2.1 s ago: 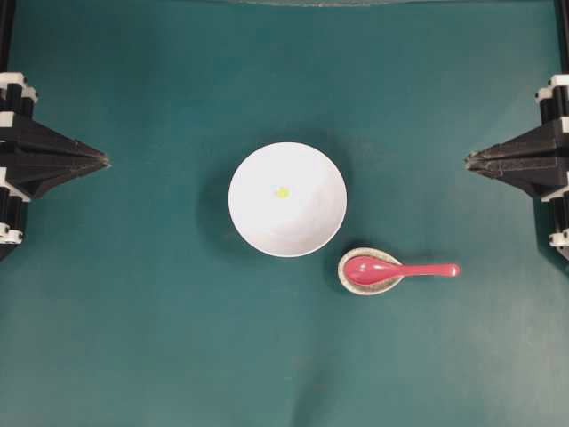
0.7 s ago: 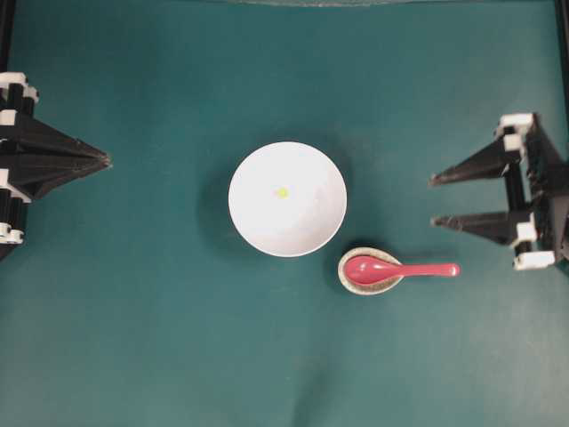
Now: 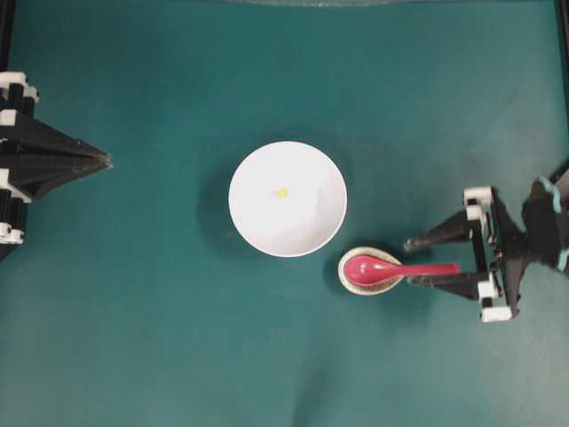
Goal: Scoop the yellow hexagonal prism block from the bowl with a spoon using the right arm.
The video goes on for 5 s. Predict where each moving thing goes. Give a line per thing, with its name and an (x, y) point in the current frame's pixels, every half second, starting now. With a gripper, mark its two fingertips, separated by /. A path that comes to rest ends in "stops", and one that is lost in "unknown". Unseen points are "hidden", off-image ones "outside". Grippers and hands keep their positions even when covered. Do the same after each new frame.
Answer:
red spoon: (397, 270) (397, 270) (397, 270) (397, 270) (397, 270) (397, 271) (397, 271) (397, 272) (401, 265) (399, 222) (389, 186)
robot's right gripper: (422, 289)/(414, 234) (419, 296)/(415, 243) (420, 297)/(416, 246) (420, 296)/(416, 248) (419, 291)/(417, 245) (419, 291)/(416, 245) (418, 285)/(417, 252) (419, 286)/(417, 254) (426, 284)/(423, 251) (425, 242)/(424, 207) (416, 204)/(417, 169)

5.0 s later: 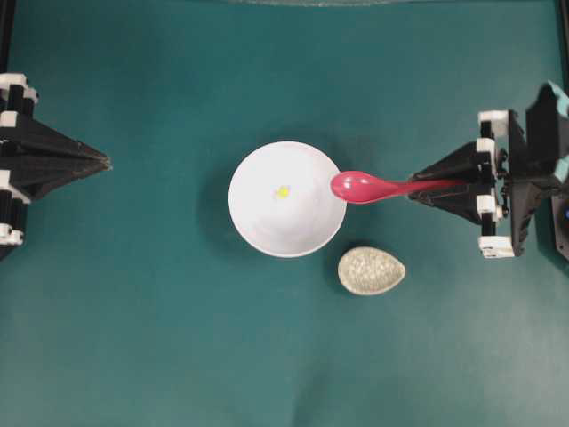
red spoon: (391, 187) (368, 179) (344, 172) (329, 173) (324, 183) (314, 188) (301, 183) (282, 176) (278, 162) (291, 156) (334, 166)
yellow hexagonal block: (283, 192) (283, 192) (283, 192) (283, 192) (283, 192) (283, 192) (272, 198) (273, 205) stops
robot's right gripper: (417, 206)/(418, 171) (408, 170)/(411, 138) (376, 172)/(377, 140) (359, 176)/(359, 145) (352, 189)/(351, 159) (339, 190)/(339, 160) (327, 186)/(327, 157) (308, 181)/(309, 151) (297, 166)/(299, 133) (321, 161)/(320, 126) (362, 171)/(361, 136)

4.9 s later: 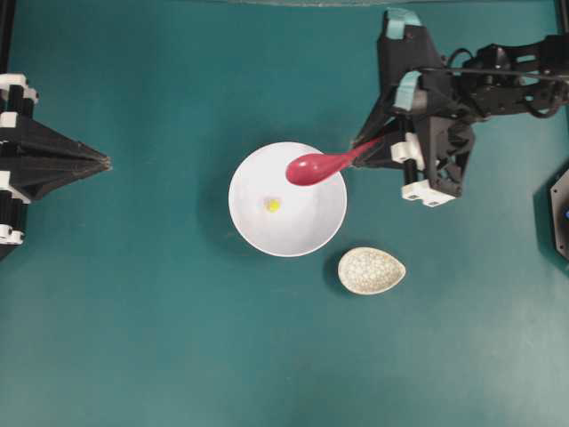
red spoon: (331, 164) (348, 179) (334, 192) (320, 204) (306, 203) (293, 199) (279, 193) (277, 190) (290, 178) (300, 166) (310, 158)
yellow hexagonal block: (273, 206) (273, 206) (273, 206) (273, 206) (271, 205) (263, 202) (256, 194) (253, 191) (256, 180) (266, 165) (276, 155)
robot's right gripper: (357, 170)/(355, 134) (377, 184)/(377, 151) (363, 204)/(364, 174) (346, 207)/(347, 177) (331, 208)/(333, 178) (315, 204)/(317, 175) (303, 199)/(306, 169) (301, 196)/(304, 166) (309, 187)/(313, 157) (321, 179)/(326, 147) (342, 173)/(348, 141)

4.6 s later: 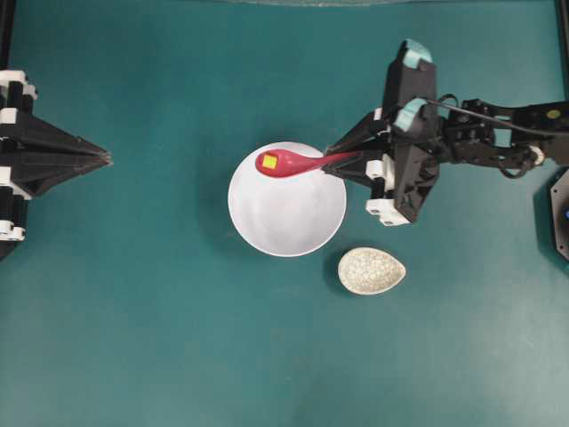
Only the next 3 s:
red spoon: (302, 164) (312, 156) (322, 149) (328, 145) (329, 148) (330, 151) (331, 153)
yellow hexagonal block: (269, 161) (278, 154) (286, 146) (290, 143) (289, 147) (288, 151) (287, 153)
robot's right gripper: (326, 177)/(332, 145) (348, 172)/(353, 139) (358, 170)/(362, 136) (353, 159)/(358, 125) (352, 157)/(358, 121) (353, 171)/(357, 135) (353, 173)/(356, 135)

